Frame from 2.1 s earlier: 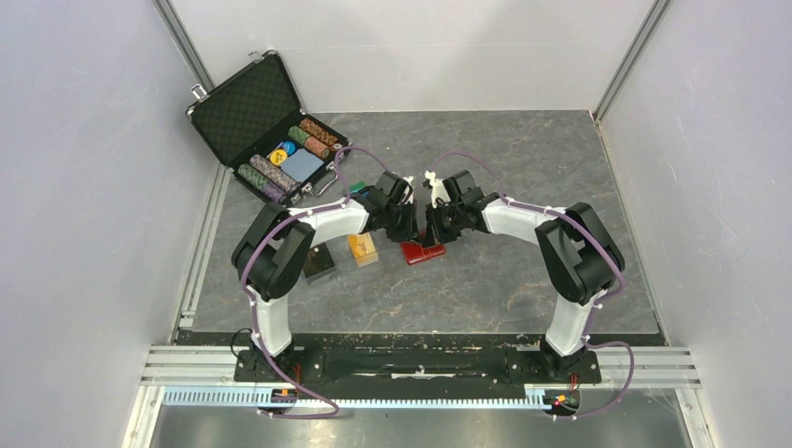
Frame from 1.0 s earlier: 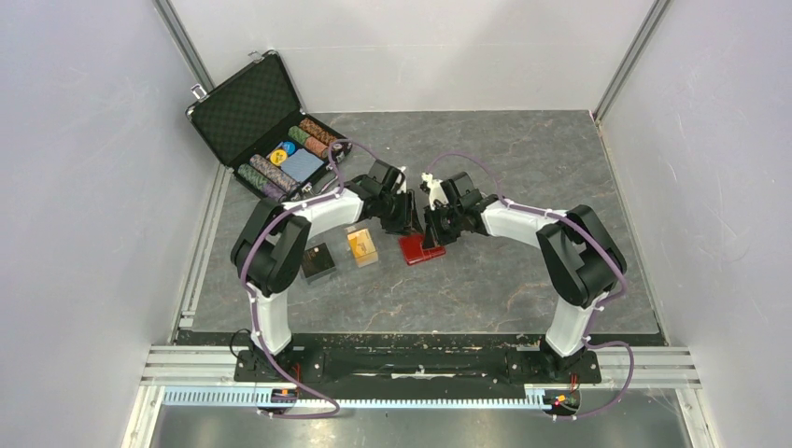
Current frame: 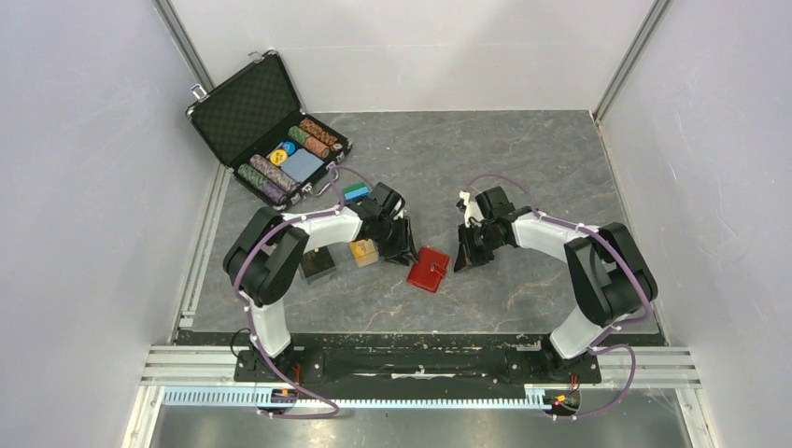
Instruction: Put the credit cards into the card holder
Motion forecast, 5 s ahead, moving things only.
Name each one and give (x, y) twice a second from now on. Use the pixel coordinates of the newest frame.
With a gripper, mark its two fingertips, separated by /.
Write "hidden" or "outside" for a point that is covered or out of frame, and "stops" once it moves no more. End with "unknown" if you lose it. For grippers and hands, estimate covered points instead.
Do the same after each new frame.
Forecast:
robot's left gripper: (409, 262)/(418, 260) (404, 267)/(418, 263) (416, 255)/(425, 253) (429, 261)/(429, 261) (430, 260)/(430, 260) (429, 259)/(429, 259) (422, 259)/(422, 259) stops
robot's right gripper: (455, 269)/(455, 269) (440, 254)/(440, 254) (446, 247)/(446, 247) (444, 250)/(444, 250) (440, 254)/(440, 254) (434, 256)/(434, 256) (432, 257)/(432, 257) (429, 261)/(429, 261) (426, 266)/(426, 266) stops

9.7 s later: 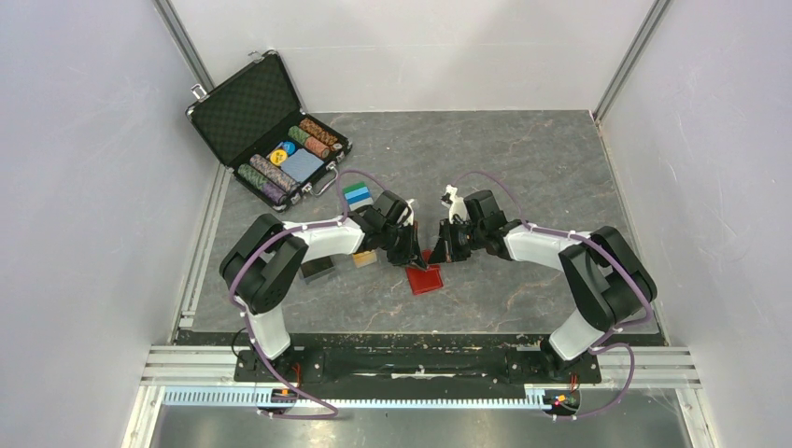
robot's right gripper: (428, 261)/(428, 261) (428, 266)/(428, 266) (427, 267)/(427, 267) (428, 270)/(428, 270) (431, 268)/(431, 268) (429, 267)/(429, 267) (433, 277)/(433, 277) (431, 276)/(431, 276) stops

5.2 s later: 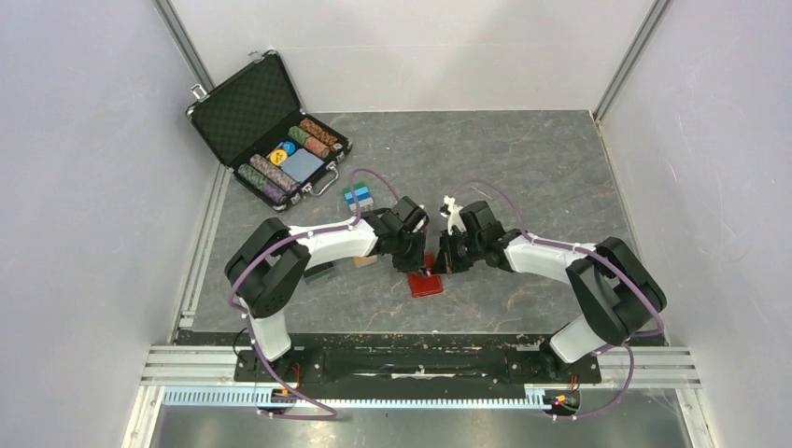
robot's right gripper: (431, 272)/(431, 272) (429, 269)/(429, 269) (428, 264)/(428, 264) (429, 262)/(429, 262) (429, 254)/(429, 254) (428, 260)/(428, 260) stops

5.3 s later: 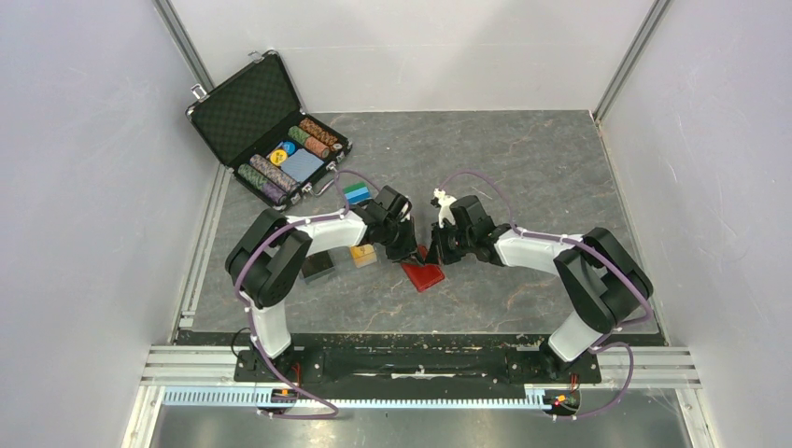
robot's left gripper: (422, 264)/(422, 264) (421, 262)/(421, 262) (419, 260)/(419, 260) (416, 261)/(416, 261) (417, 264)/(417, 264) (418, 269)/(418, 269) (418, 269)/(418, 269) (418, 268)/(418, 268) (401, 206)/(424, 198) (326, 201)/(351, 192) (297, 225)/(328, 225)
robot's right gripper: (425, 262)/(425, 262) (427, 256)/(427, 256) (426, 255)/(426, 255) (425, 255)/(425, 255) (422, 257)/(422, 257) (421, 263)/(421, 263) (421, 263)/(421, 263) (421, 263)/(421, 263) (430, 217)/(453, 215) (495, 225)/(527, 228) (523, 243)/(558, 244)

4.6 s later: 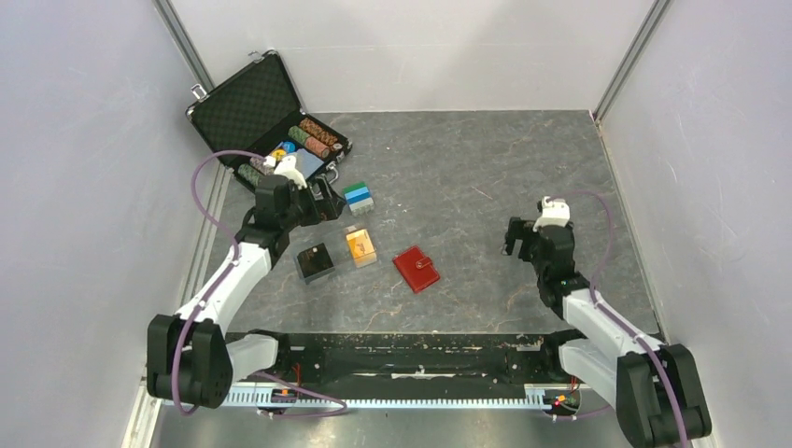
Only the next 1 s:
robot's left gripper: (315, 206)/(343, 200) (296, 219)/(327, 221) (286, 213)/(317, 213)
robot's right gripper: (507, 234)/(540, 236) (525, 235)/(561, 236) (531, 219)/(567, 221)

